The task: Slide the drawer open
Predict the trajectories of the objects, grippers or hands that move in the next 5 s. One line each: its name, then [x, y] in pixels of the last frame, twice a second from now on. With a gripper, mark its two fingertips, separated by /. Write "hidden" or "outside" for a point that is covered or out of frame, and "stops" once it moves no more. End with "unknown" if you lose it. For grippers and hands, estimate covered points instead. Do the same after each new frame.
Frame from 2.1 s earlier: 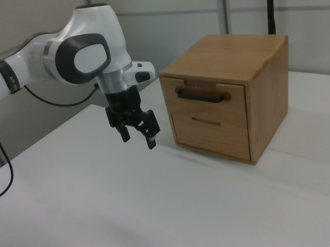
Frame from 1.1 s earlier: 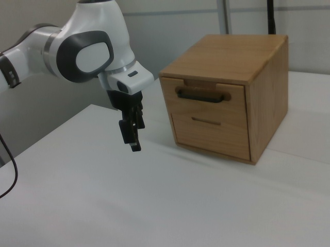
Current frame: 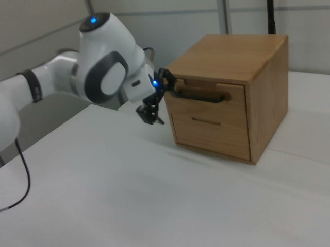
wooden drawer with black handle: [206, 101] [206, 101] [206, 101] [206, 101] [205, 102] [204, 104] [203, 106] stops
gripper: [162, 123]/[175, 98] [189, 114]/[197, 88] [200, 114]/[205, 89] [200, 102]/[202, 90] [201, 101]/[202, 96] [193, 108]/[194, 103] [180, 109]/[182, 104] [181, 106]/[182, 101] [188, 112]/[191, 99] [187, 114]/[192, 93] [192, 109]/[194, 102]

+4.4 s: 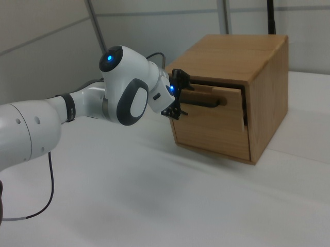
wooden drawer with black handle: [203, 106] [202, 107] [202, 108] [196, 115] [191, 122] [188, 125] [186, 128] stops
gripper: [186, 113]/[192, 91] [191, 112]/[194, 102] [192, 108]/[193, 104] [183, 117]/[185, 113] [173, 133]/[175, 129] [164, 146]/[167, 142] [157, 142]/[159, 139] [149, 143]/[159, 129] [136, 148]/[143, 127] [140, 150]/[133, 136] [145, 148]/[129, 138]

